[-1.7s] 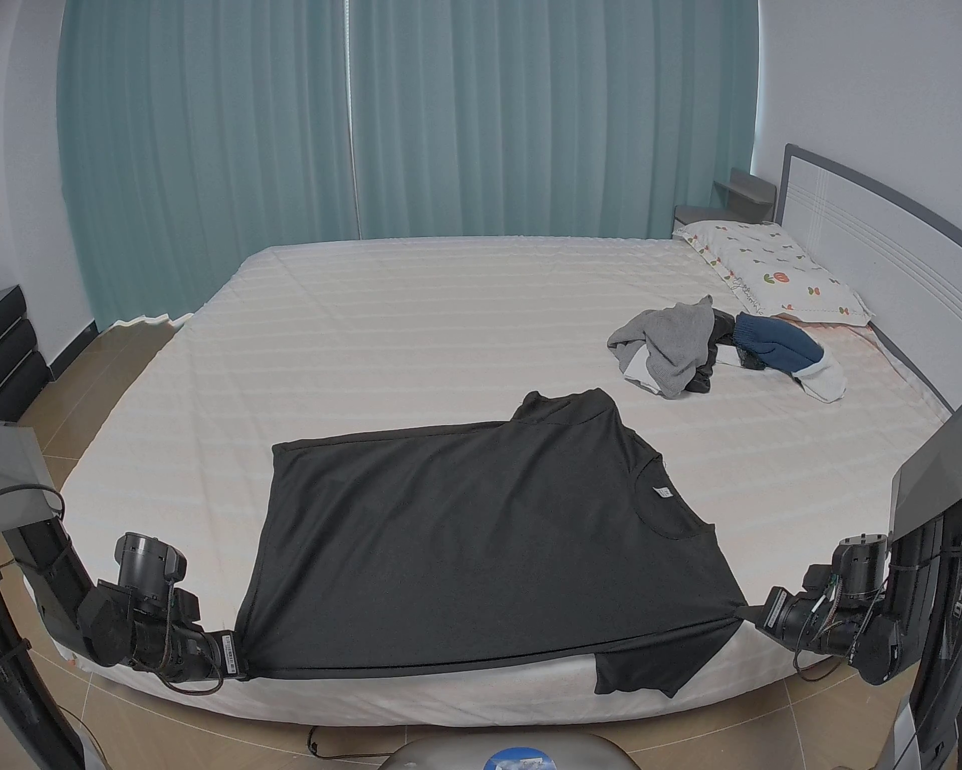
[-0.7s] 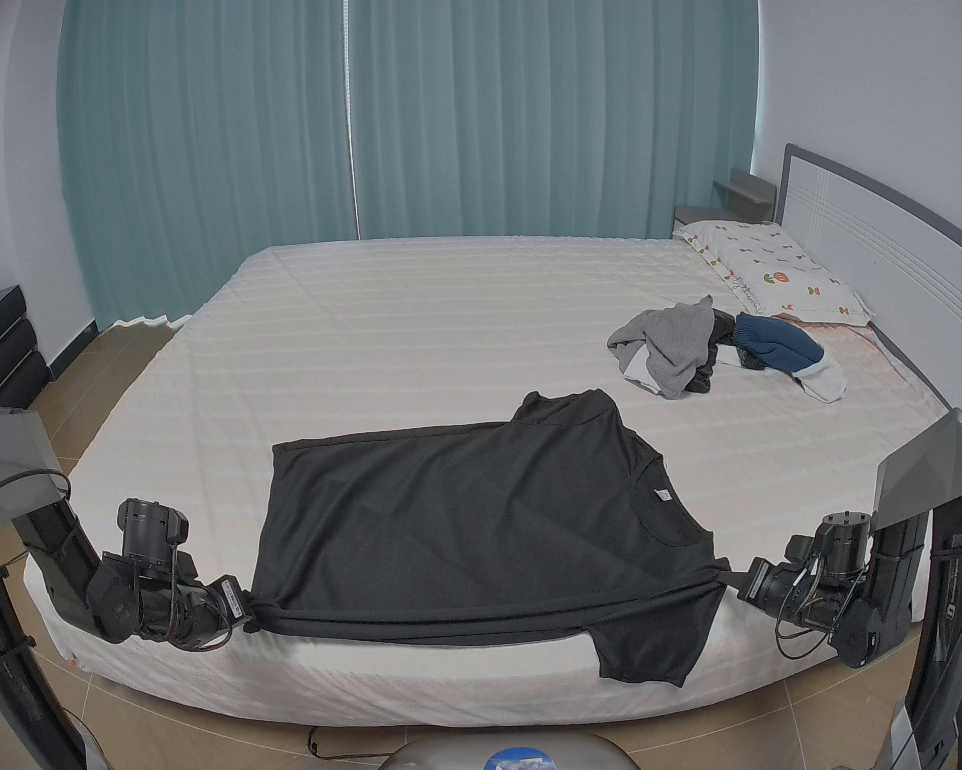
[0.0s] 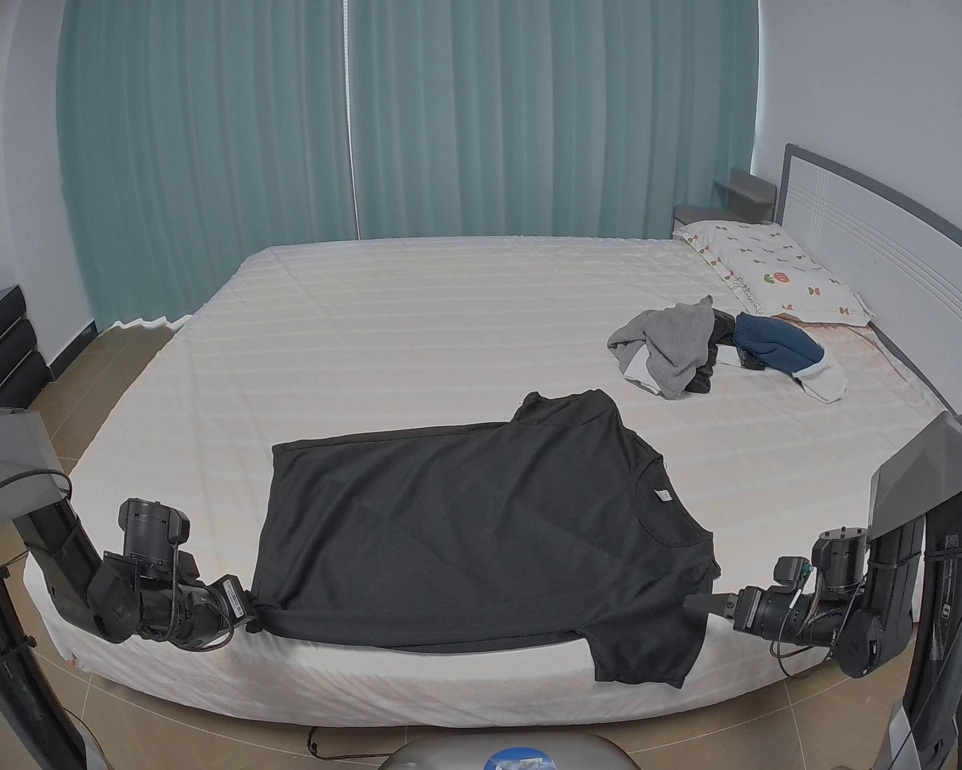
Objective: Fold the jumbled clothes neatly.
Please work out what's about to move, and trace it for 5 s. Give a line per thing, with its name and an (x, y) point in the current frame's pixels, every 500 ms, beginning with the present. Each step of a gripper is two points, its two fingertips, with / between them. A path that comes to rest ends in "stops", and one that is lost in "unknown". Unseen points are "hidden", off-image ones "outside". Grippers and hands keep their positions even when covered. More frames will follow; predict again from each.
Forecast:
black t-shirt: (491, 535) (491, 537) (492, 538) (493, 540) (494, 547) (494, 555) (494, 567) (492, 587) (490, 596) (489, 573) (487, 553)
robot's left gripper: (252, 618)/(255, 616) (252, 620)/(255, 618) (252, 620)/(255, 618) (249, 624)/(252, 622) (245, 641)/(248, 640) (244, 669)/(248, 669) (241, 685)/(244, 686) (227, 703)/(231, 704) (222, 704)/(226, 705) (224, 609)/(228, 608) (239, 568)/(243, 567)
robot's right gripper: (690, 599)/(725, 609) (676, 626)/(714, 623) (698, 633)/(700, 633) (725, 636)/(727, 636) (729, 662)/(731, 661) (734, 682)/(736, 681) (736, 711)/(738, 710) (740, 732)/(742, 731) (743, 721)/(745, 720) (739, 630)/(741, 630) (726, 561)/(727, 562)

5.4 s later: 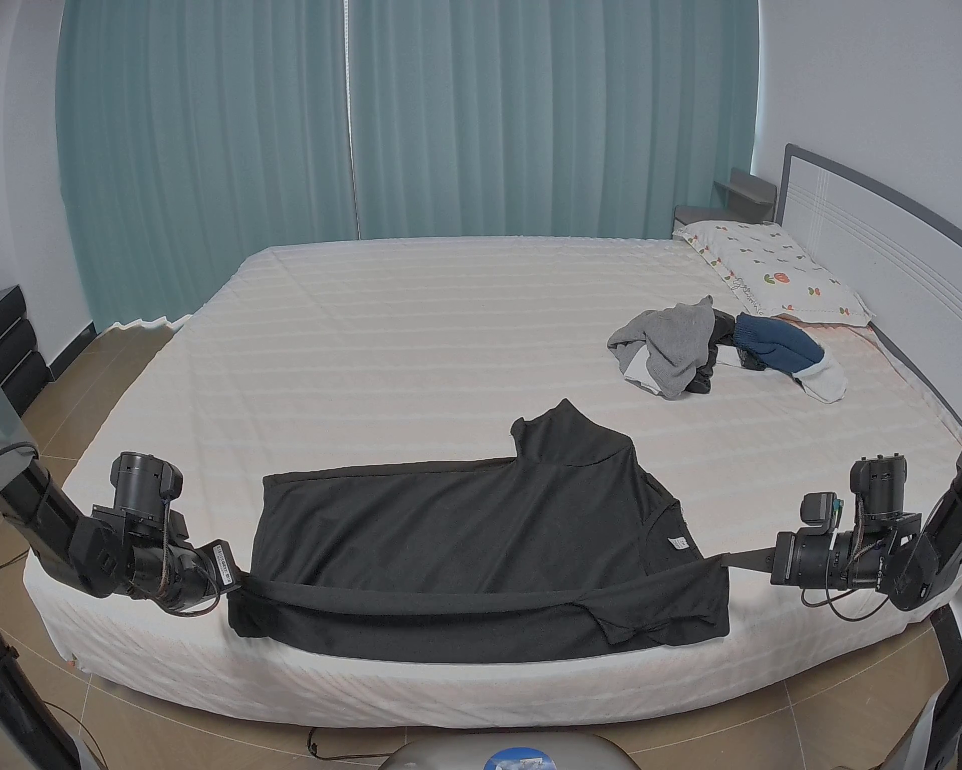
robot's left gripper: (231, 587)/(235, 586) (232, 582)/(236, 580) (251, 561)/(255, 559) (237, 566)/(285, 526) (247, 596)/(289, 548) (245, 610)/(285, 561) stops
robot's right gripper: (728, 555)/(729, 556) (726, 545)/(727, 546) (706, 538)/(708, 538) (692, 521)/(722, 545) (677, 536)/(709, 585) (649, 559)/(684, 609) (644, 567)/(680, 616) (650, 573)/(674, 605) (667, 594)/(669, 597) (662, 572)/(688, 609) (649, 556)/(683, 605)

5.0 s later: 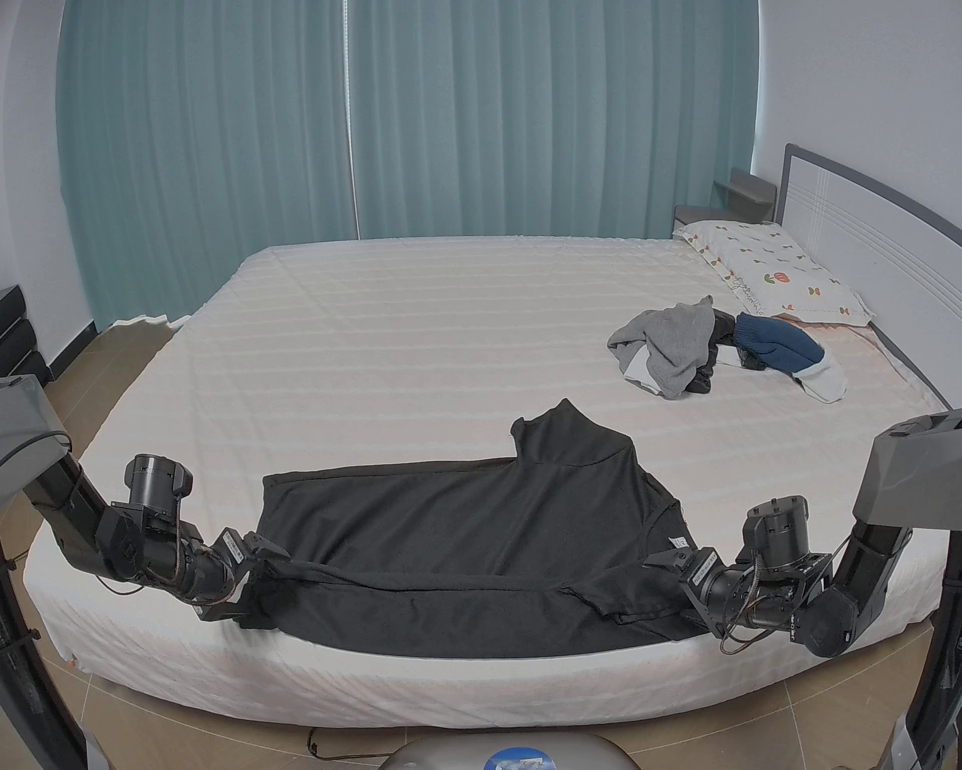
robot's right gripper: (649, 556)/(683, 605) (645, 564)/(678, 609) (662, 588)/(664, 590) (670, 580)/(672, 583) (679, 581)/(681, 584) (682, 569)/(683, 572) (687, 562)/(689, 565) (693, 596)/(695, 599) (669, 605)/(712, 642) (679, 544)/(715, 588) (667, 548)/(702, 579)

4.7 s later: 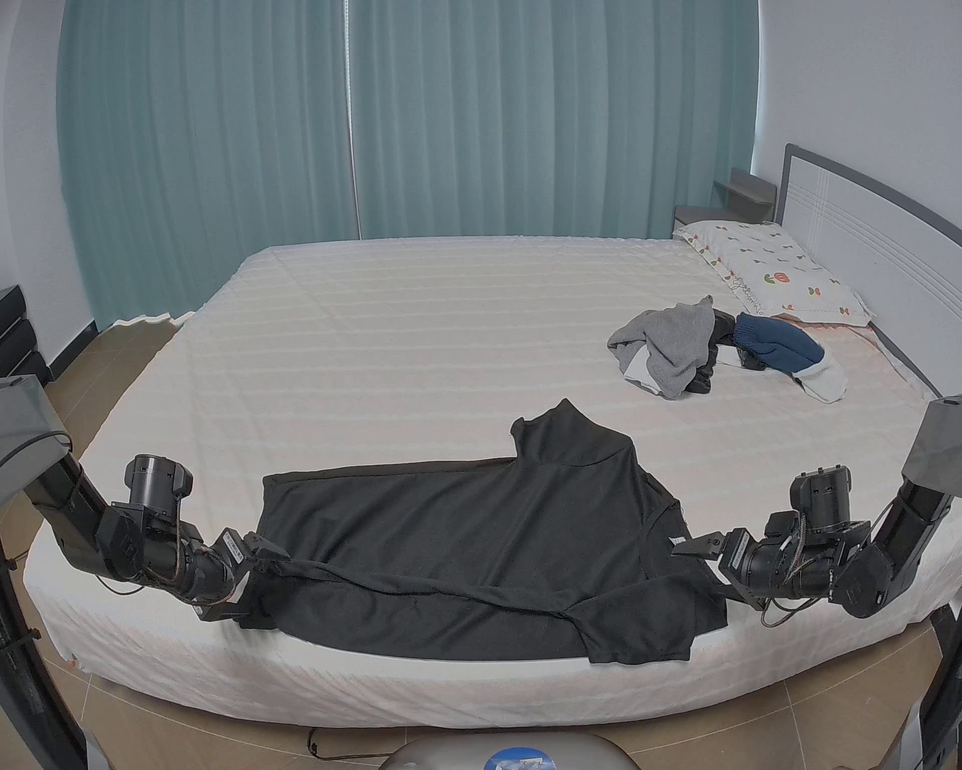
robot's left gripper: (248, 609)/(287, 560) (248, 609)/(287, 560) (248, 609)/(287, 560) (248, 609)/(287, 560) (248, 610)/(287, 560) (247, 608)/(286, 558) (246, 582)/(284, 532) (251, 565)/(291, 520) (266, 544)/(269, 542) (259, 527)/(262, 524) (261, 537)/(306, 510)
robot's right gripper: (677, 545)/(715, 581) (664, 548)/(699, 579) (664, 561)/(700, 590) (665, 564)/(701, 593) (681, 570)/(683, 572) (702, 557)/(704, 559) (704, 550)/(705, 552) (697, 555)/(699, 556) (696, 554)/(697, 556) (697, 552)/(699, 554) (691, 558)/(693, 560)

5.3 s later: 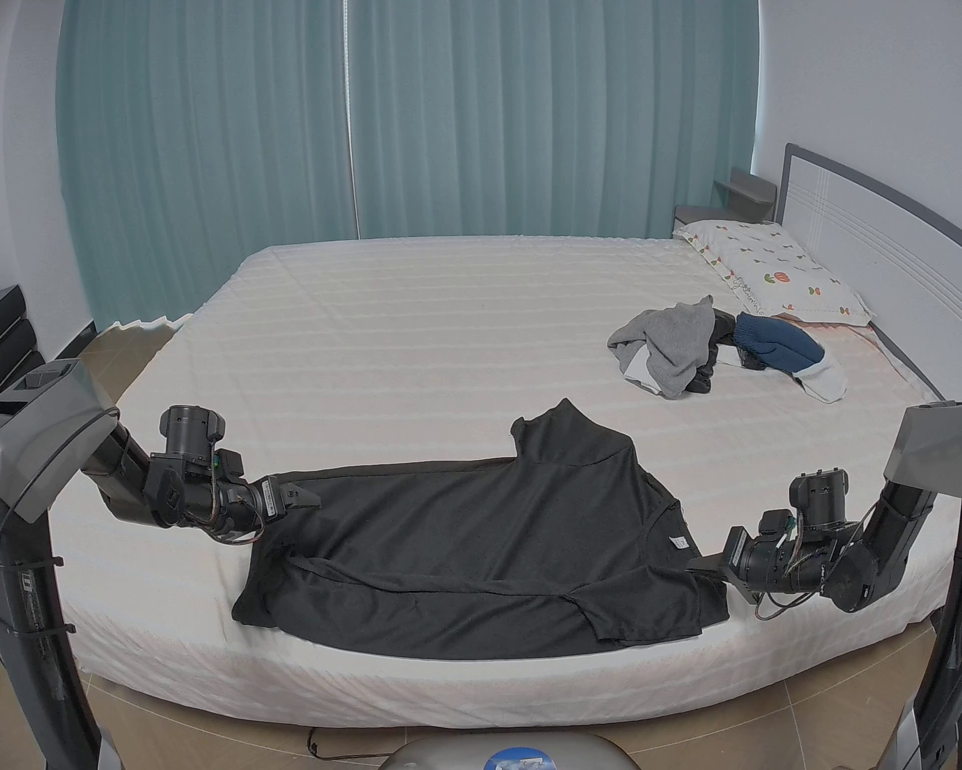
robot's left gripper: (268, 523)/(318, 505) (290, 529)/(298, 527) (265, 529)/(268, 528) (252, 523)/(269, 518) (262, 539)/(320, 528) (286, 550)/(289, 550) (271, 547)/(274, 547) (250, 542)/(253, 541) (252, 542)/(311, 528) (266, 557)/(327, 546) (289, 556)/(292, 555)

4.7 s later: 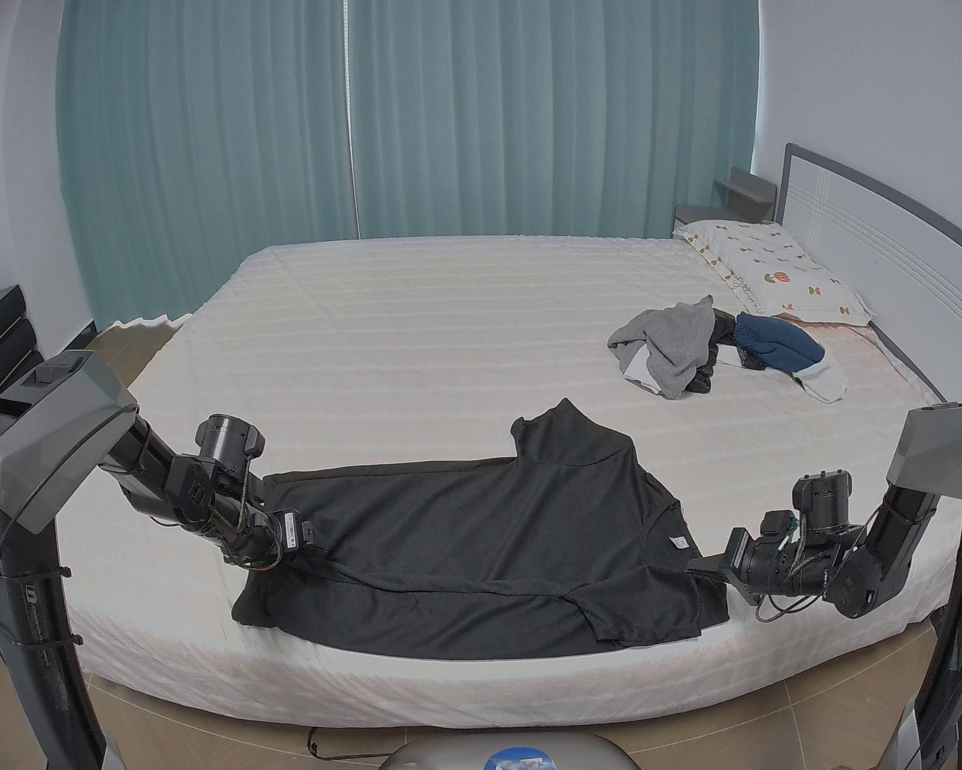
robot's left gripper: (272, 557)/(319, 548) (284, 561)/(287, 560) (254, 556)/(257, 556) (237, 550)/(240, 549) (229, 546)/(232, 544) (258, 543)/(265, 539) (261, 537)/(304, 503) (264, 554)/(309, 528) (281, 544)/(284, 543) (258, 544)/(261, 542) (230, 544)/(233, 542)
robot's right gripper: (690, 559)/(692, 561) (690, 559)/(692, 561) (691, 556)/(693, 558) (698, 533)/(700, 535) (716, 516)/(718, 518) (710, 525)/(711, 527) (708, 529)/(709, 531) (706, 531)/(708, 533) (706, 533)/(708, 535) (712, 524)/(713, 526) (730, 510)/(731, 512)

